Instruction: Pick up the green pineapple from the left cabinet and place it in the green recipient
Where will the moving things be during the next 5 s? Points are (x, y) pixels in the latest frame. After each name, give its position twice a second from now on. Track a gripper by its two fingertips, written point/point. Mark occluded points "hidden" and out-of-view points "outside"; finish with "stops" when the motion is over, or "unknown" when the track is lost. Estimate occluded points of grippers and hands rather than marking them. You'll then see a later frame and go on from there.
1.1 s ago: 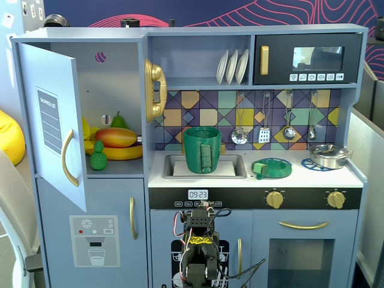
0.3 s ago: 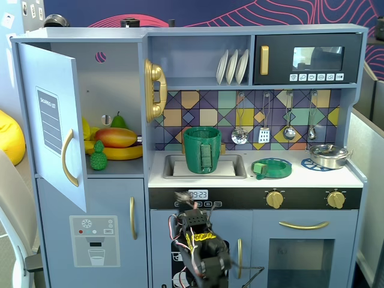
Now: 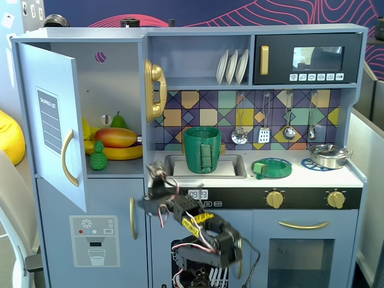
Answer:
green toy pineapple: (98, 156) (98, 156) (98, 156) (98, 156) (98, 156) (99, 156) (102, 155) (135, 139) hidden hidden hidden
gripper: (145, 194)/(145, 194) (127, 157)/(113, 161) (119, 152)/(95, 158) (113, 149)/(89, 156) (105, 147)/(81, 154) (100, 149)/(81, 156) (102, 145)/(97, 149) (140, 125)/(135, 129) (191, 108)/(185, 111) (219, 102)/(214, 103) (213, 102)/(207, 102)

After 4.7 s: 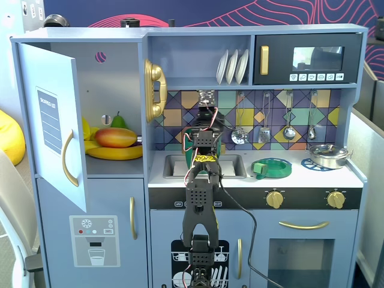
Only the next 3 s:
gripper: (215, 102)/(210, 102) (211, 102)/(201, 102) (212, 105)/(185, 103) (210, 161)/(185, 159) (210, 218)/(188, 214) (208, 262)/(191, 259) (208, 264)/(193, 262)

